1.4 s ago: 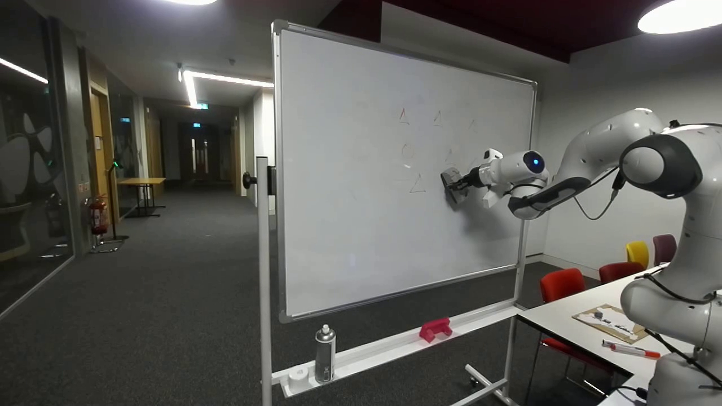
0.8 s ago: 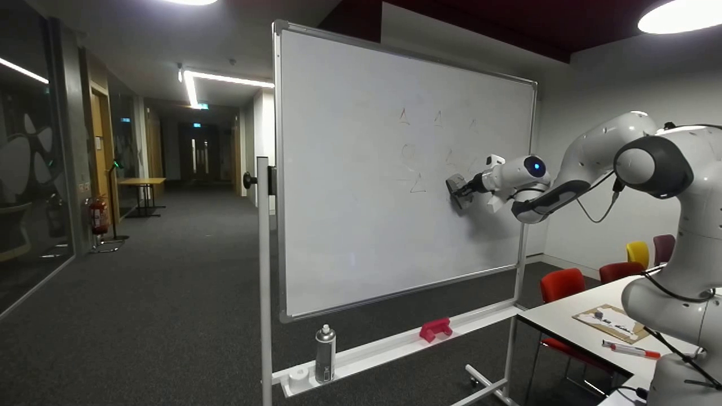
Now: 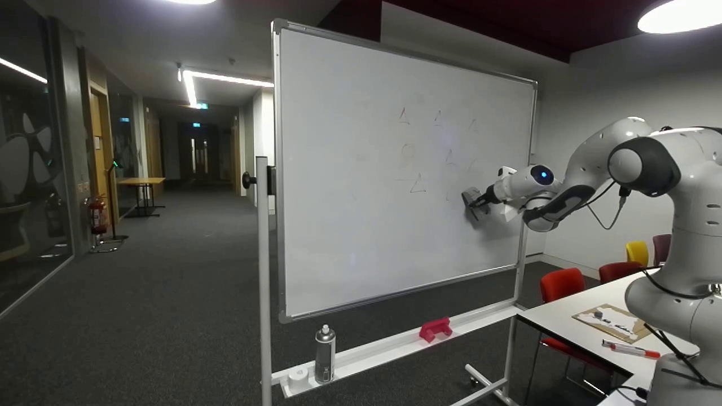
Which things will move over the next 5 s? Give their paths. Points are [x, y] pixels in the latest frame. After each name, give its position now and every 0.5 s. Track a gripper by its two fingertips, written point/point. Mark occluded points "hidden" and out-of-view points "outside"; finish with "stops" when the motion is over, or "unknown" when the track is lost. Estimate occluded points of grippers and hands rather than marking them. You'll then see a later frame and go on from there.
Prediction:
grey whiteboard eraser: [475, 205] [464, 206] [456, 205] [450, 211] [446, 219] [446, 229] [468, 250] [484, 262] [489, 257] [497, 257] [518, 261]
gripper: [478, 200]/[469, 206] [468, 202]/[459, 209] [458, 202]/[450, 209] [447, 203]/[438, 210] [447, 210]/[438, 217] [446, 222]/[437, 227] [470, 246]/[458, 251] [486, 263]/[474, 267] [492, 253]/[479, 254] [497, 256]/[483, 256] [523, 261]/[507, 258]

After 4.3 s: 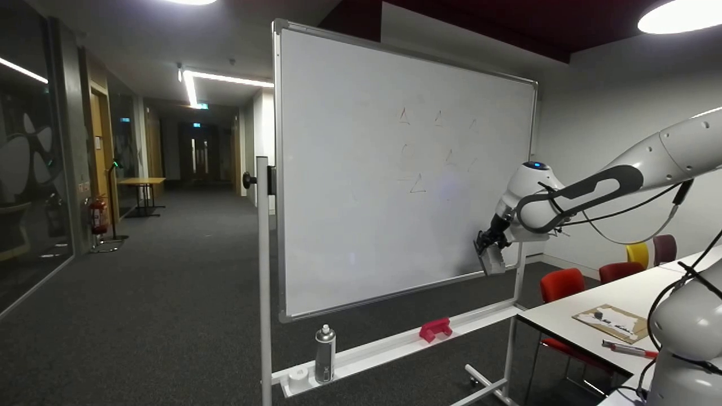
grey whiteboard eraser: [491, 256] [511, 259] [532, 262] [527, 264] [537, 266] [556, 268] [562, 273] [560, 277] [560, 289] [560, 303] [559, 308]
gripper: [493, 254]/[480, 255] [514, 260]/[499, 258] [538, 263]/[522, 258] [532, 264]/[517, 260] [542, 270]/[526, 265] [569, 272]/[553, 268] [570, 274]/[554, 271] [570, 275]/[554, 272] [569, 291]/[553, 288] [570, 304]/[554, 302] [568, 309]/[552, 307]

